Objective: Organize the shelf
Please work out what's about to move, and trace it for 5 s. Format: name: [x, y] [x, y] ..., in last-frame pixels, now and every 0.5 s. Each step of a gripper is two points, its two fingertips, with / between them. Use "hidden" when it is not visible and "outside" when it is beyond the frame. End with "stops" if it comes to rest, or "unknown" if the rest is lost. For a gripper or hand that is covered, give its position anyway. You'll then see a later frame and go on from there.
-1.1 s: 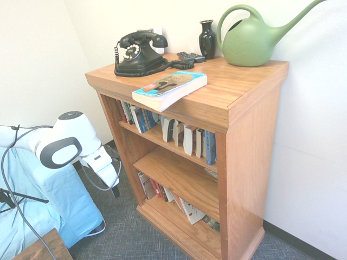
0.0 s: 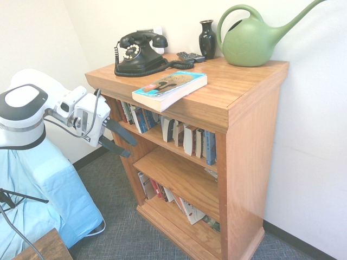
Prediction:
blue and gold paperback book: [170, 89] [170, 89] [170, 89] [170, 89] [170, 89] [170, 89] [169, 87] [163, 89] [140, 107] [127, 124] [120, 140]
gripper: [134, 143]/[128, 154] [129, 102]/[130, 126] [145, 88]/[145, 113] [157, 87]/[156, 111] [161, 80]/[160, 103] [161, 83]/[160, 100] [160, 87]/[160, 95] [153, 83]/[153, 87] [131, 103]/[131, 106] [108, 137]/[108, 138] [112, 146]/[110, 146]

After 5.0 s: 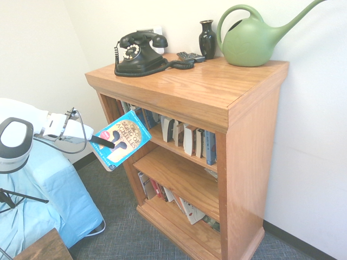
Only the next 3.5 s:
blue and gold paperback book: [120, 140] [127, 138] [135, 131] [140, 128] [145, 124] stops
gripper: [112, 146]/[110, 146] [121, 143]/[119, 144] [128, 133]/[127, 133] [136, 131]/[135, 132] [144, 127]/[143, 127] [143, 124]/[142, 124] stops

